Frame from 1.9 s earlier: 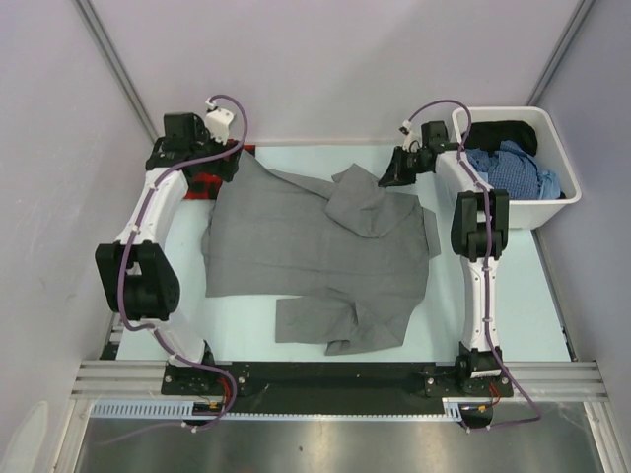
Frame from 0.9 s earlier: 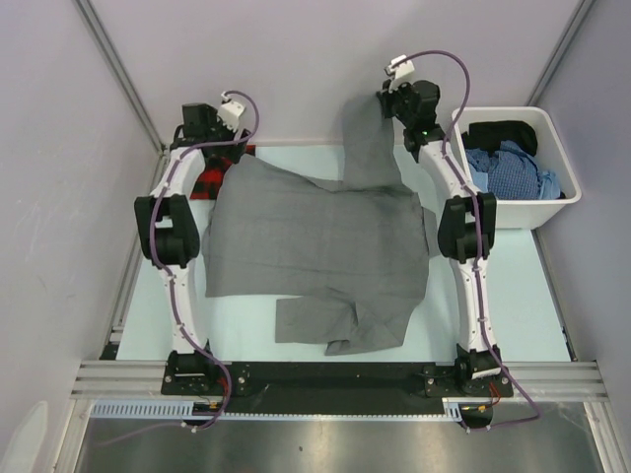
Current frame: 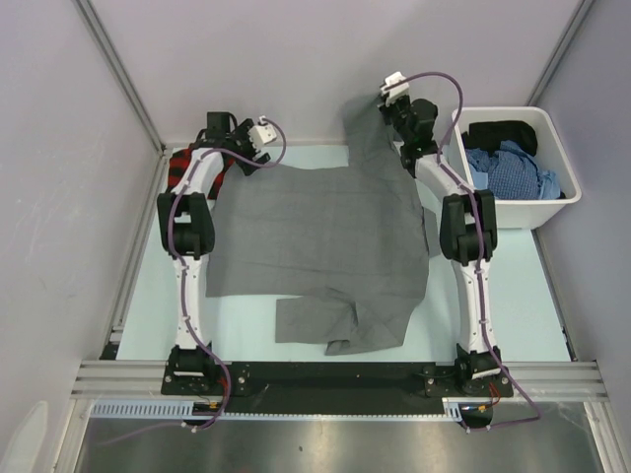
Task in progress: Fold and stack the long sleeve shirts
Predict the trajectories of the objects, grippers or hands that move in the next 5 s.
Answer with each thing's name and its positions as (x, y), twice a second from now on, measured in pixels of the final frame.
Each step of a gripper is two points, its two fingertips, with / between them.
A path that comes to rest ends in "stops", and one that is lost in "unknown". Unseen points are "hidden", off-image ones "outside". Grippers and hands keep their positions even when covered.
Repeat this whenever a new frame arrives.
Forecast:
grey long sleeve shirt: (326, 237) (326, 235) (326, 236) (326, 237) (326, 239) (329, 249) (325, 257) (324, 259) stops
robot's left gripper: (252, 144)/(263, 165) (256, 151)/(265, 173) (261, 157)/(267, 176) (262, 169)/(264, 177) (256, 167)/(256, 167) (251, 199)/(251, 199) (248, 225)/(251, 232) (232, 198)/(246, 216) (234, 189)/(251, 208) (241, 203)/(257, 222) (256, 195)/(272, 216)
robot's right gripper: (380, 93)/(380, 93) (379, 72)/(379, 72) (368, 90)/(368, 90) (373, 84)/(373, 84) (384, 99)/(384, 99) (398, 118)/(398, 118) (397, 168)/(397, 168) (392, 164)/(392, 164) (345, 218)/(345, 218) (386, 272)/(387, 246) (365, 227)/(376, 221)

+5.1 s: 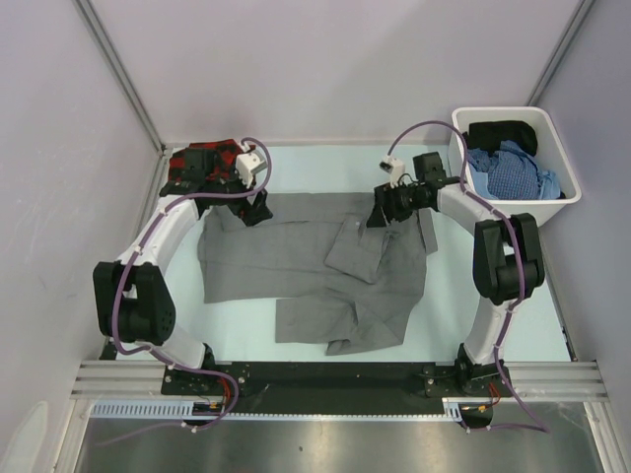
robot's left gripper: (256, 194)/(272, 214) (253, 192)/(271, 212) (278, 200)/(291, 225) (336, 221)/(339, 253) (344, 253)/(344, 253) (352, 268)/(352, 268) (286, 209)/(286, 209) (250, 222)/(252, 222) (218, 230)/(233, 237) (222, 305)/(227, 323) (247, 295)/(248, 317)
robot's right gripper: (368, 225)/(380, 219) (374, 229)/(382, 228) (357, 224)/(357, 224) (357, 239)/(357, 239) (358, 229)/(362, 221) (366, 218)/(371, 216) (382, 208)/(391, 205) (385, 211)/(394, 209) (395, 221)/(404, 214) (393, 324)/(395, 307) (381, 333)/(383, 315)

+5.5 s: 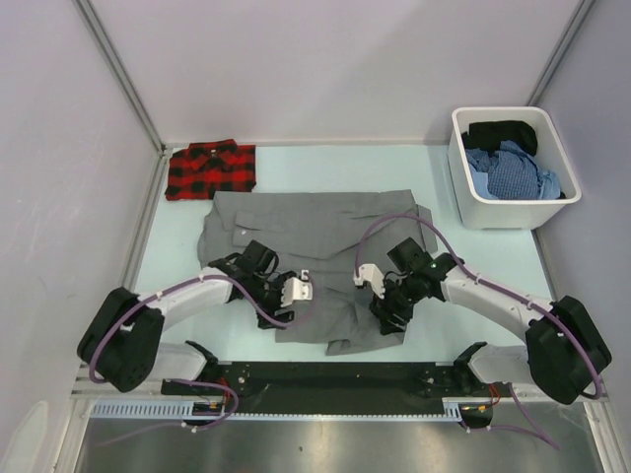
robot's left gripper: (287, 302)/(286, 327) (291, 315)/(291, 315) (284, 255)/(284, 255) (280, 239)/(280, 239) (282, 227)/(282, 227) (316, 293)/(314, 303) (252, 289)/(254, 307) (223, 292)/(224, 307) (221, 306)/(221, 306) (218, 307)/(218, 307) (219, 279)/(219, 279)
robot's right gripper: (382, 332)/(384, 316) (383, 332)/(387, 310) (374, 323)/(380, 297) (371, 300)/(379, 283) (366, 290)/(369, 283) (373, 273)/(373, 273) (381, 286)/(381, 286) (385, 294)/(385, 294) (392, 300)/(392, 300) (390, 273)/(390, 273) (385, 222)/(385, 222)

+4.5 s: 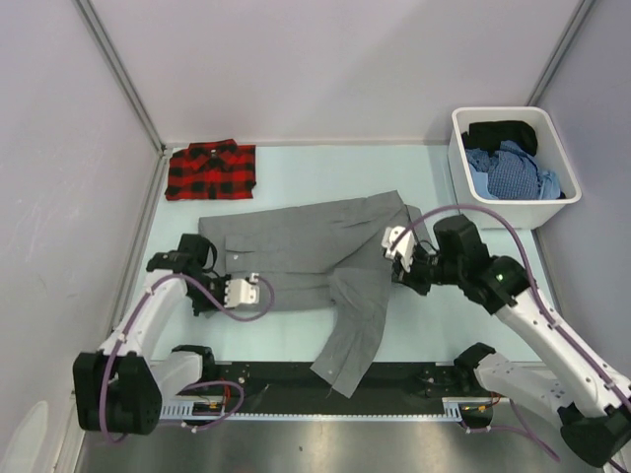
grey long sleeve shirt: (324, 265) (323, 251) (323, 249) (323, 248) (323, 248) (323, 248) (323, 248) (319, 248) (314, 246) stops
robot's left gripper: (219, 309)/(219, 309) (219, 280)/(219, 280) (221, 267)/(221, 267) (222, 263)/(223, 268) (306, 240)/(307, 266) (366, 290)/(360, 310) (370, 302)/(367, 309) (358, 285)/(358, 285) (285, 260)/(285, 260) (242, 257)/(242, 257) (253, 225)/(245, 238)
robot's right gripper: (390, 277)/(390, 277) (385, 223)/(385, 223) (381, 203)/(381, 203) (375, 205)/(375, 205) (369, 207)/(370, 207) (368, 207)/(376, 199) (371, 212)/(388, 196) (383, 208)/(402, 192) (392, 224)/(408, 212) (396, 238)/(404, 233) (392, 239)/(398, 235)

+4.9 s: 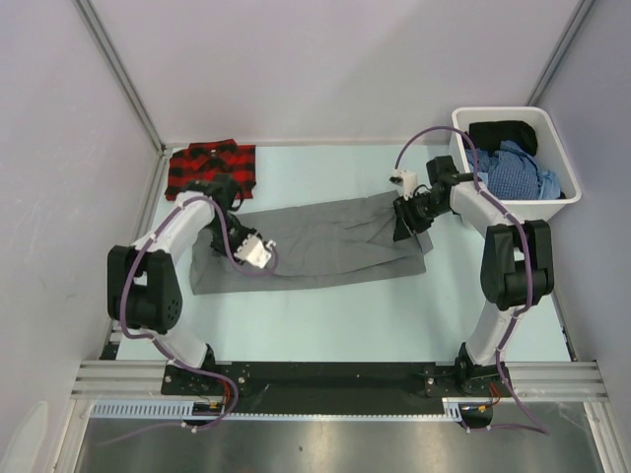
grey long sleeve shirt: (312, 245) (312, 245) (312, 245) (312, 245) (312, 245) (312, 245) (310, 245) (308, 245) (303, 236) (299, 229) (299, 229)
robot's left gripper: (243, 247)/(235, 258) (307, 200)/(309, 213) (317, 217)/(321, 227) (308, 225)/(313, 233) (312, 229)/(312, 229) (314, 216)/(314, 216) (288, 203)/(301, 213) (223, 196)/(244, 208) (206, 217)/(228, 228) (210, 233)/(226, 243) (195, 239)/(200, 242)
robot's right gripper: (394, 239)/(400, 235) (390, 246)/(396, 240) (391, 266)/(396, 254) (391, 260)/(393, 254) (396, 251)/(396, 251) (406, 241)/(406, 240) (402, 239)/(406, 233) (395, 252)/(398, 248) (383, 208)/(386, 205) (386, 192)/(392, 187) (391, 236)/(396, 235)

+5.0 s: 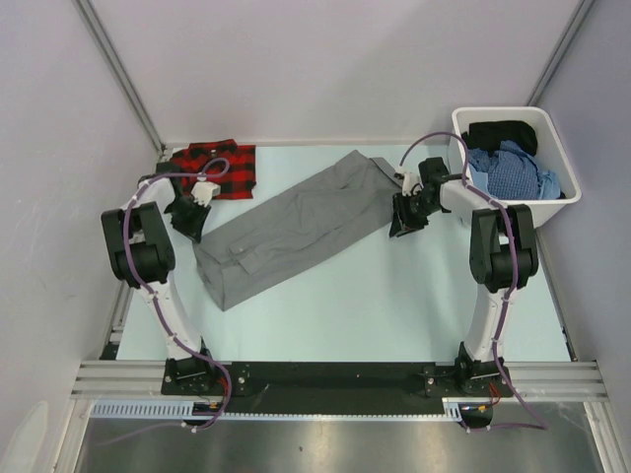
grey long sleeve shirt: (299, 229) (299, 229) (300, 224) (301, 221) (318, 233) (343, 247) (344, 248) (344, 248) (344, 248) (344, 248) (340, 255)
robot's left gripper: (195, 240)/(199, 241) (197, 223)/(213, 235) (252, 283)/(256, 305) (260, 300)/(261, 304) (303, 321)/(303, 321) (397, 312)/(399, 325) (343, 264)/(346, 305) (302, 324)/(291, 354) (312, 322)/(300, 348) (310, 334)/(306, 342) (303, 343)/(303, 343)
robot's right gripper: (390, 235)/(396, 235) (387, 226)/(392, 228) (386, 213)/(386, 213) (388, 203)/(389, 204) (403, 227)/(415, 232) (413, 252)/(424, 256) (403, 239)/(423, 220) (403, 333)/(398, 312) (397, 348)/(389, 335) (384, 334)/(383, 332) (381, 323)/(381, 323)

